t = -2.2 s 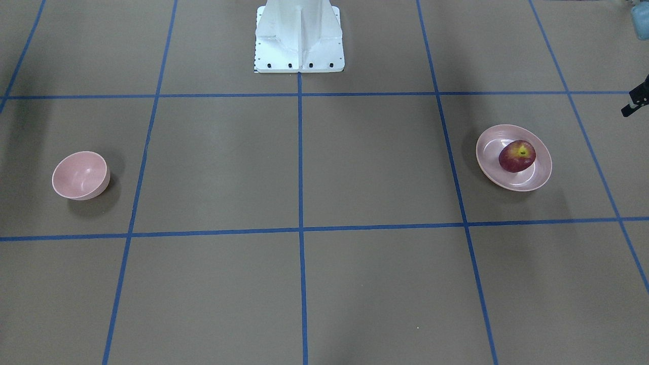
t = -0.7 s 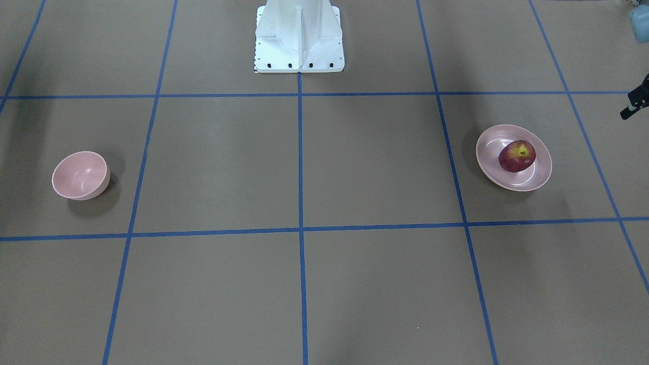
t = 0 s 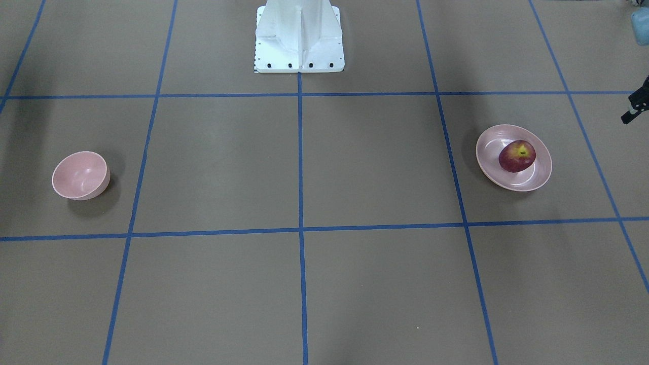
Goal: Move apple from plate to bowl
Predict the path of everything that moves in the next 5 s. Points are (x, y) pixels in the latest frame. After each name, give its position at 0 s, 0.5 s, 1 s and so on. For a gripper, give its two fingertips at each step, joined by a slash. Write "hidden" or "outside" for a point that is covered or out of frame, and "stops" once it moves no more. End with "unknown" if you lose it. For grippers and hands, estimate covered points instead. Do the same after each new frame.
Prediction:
small pink bowl: (81, 175) (81, 175) (81, 175) (84, 176) (92, 176) (99, 176) (159, 185) (223, 194) (286, 203) (297, 206) (298, 206)
robot's left gripper: outside/(625, 122) outside/(625, 121) outside/(626, 123) outside/(626, 123) outside/(626, 123) outside/(623, 123) (614, 133)/(580, 122) (580, 136)/(547, 127) (567, 141)/(534, 135) (558, 141)/(525, 134) (544, 145)/(512, 139)
robot's right gripper: outside outside (59, 160)/(23, 167) (83, 174)/(50, 180) (82, 178)/(69, 181) (89, 177)/(87, 178) (182, 177)/(181, 177) (253, 192)/(252, 192) (275, 197)/(273, 197) (281, 196)/(279, 196) (288, 197)/(277, 195)

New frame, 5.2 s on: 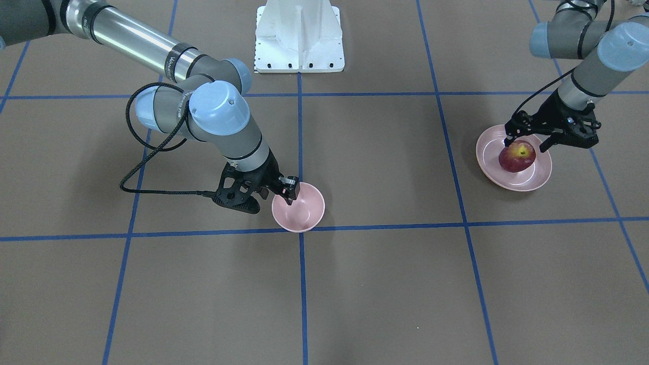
red apple: (517, 156) (517, 156) (512, 154) (468, 159) (384, 173) (334, 188) (298, 201) stops
robot's left gripper: (540, 149)/(507, 143) (536, 159)/(503, 154) (533, 160)/(504, 155) (505, 149)/(479, 142) (404, 169)/(375, 164) (327, 197)/(295, 195) (318, 199)/(287, 197) (320, 202)/(289, 201) (317, 200)/(287, 199) (315, 200)/(285, 199) (318, 199)/(281, 196)
robot's right gripper: (291, 196)/(271, 191) (244, 182)/(212, 176) (207, 181)/(176, 175) (144, 184)/(111, 180) (64, 177)/(27, 178) (45, 175)/(7, 177) stops

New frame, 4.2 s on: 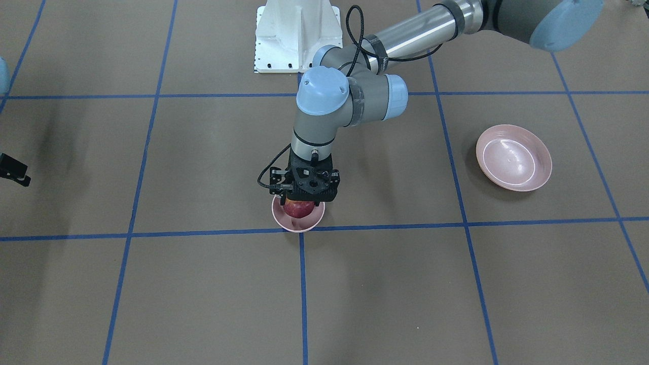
robot's left gripper: (316, 200)/(286, 199) (318, 200)/(282, 197) (327, 193)/(290, 190) (419, 164)/(382, 157) (567, 152)/(527, 140) (643, 143)/(604, 129) outside/(611, 127) outside/(612, 124) outside/(626, 131) outside/(636, 133) outside/(638, 122)
robot's right gripper: (43, 177)/(5, 178) (44, 177)/(7, 179) (43, 177)/(6, 178) (29, 177)/outside (6, 172)/outside outside outside outside outside outside outside

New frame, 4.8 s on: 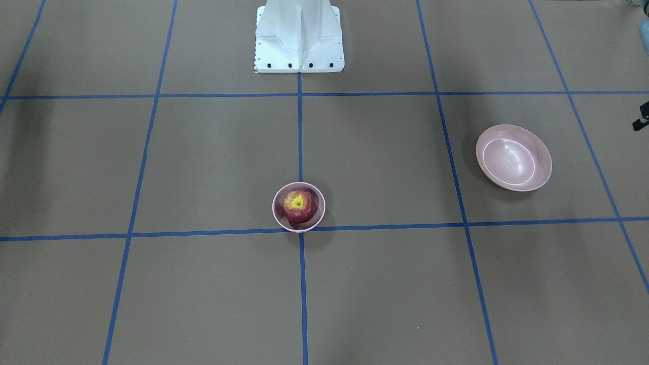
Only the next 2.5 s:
robot's left gripper: outside/(637, 128) outside/(639, 120) outside/(639, 121) outside/(640, 125) outside/(643, 129) outside

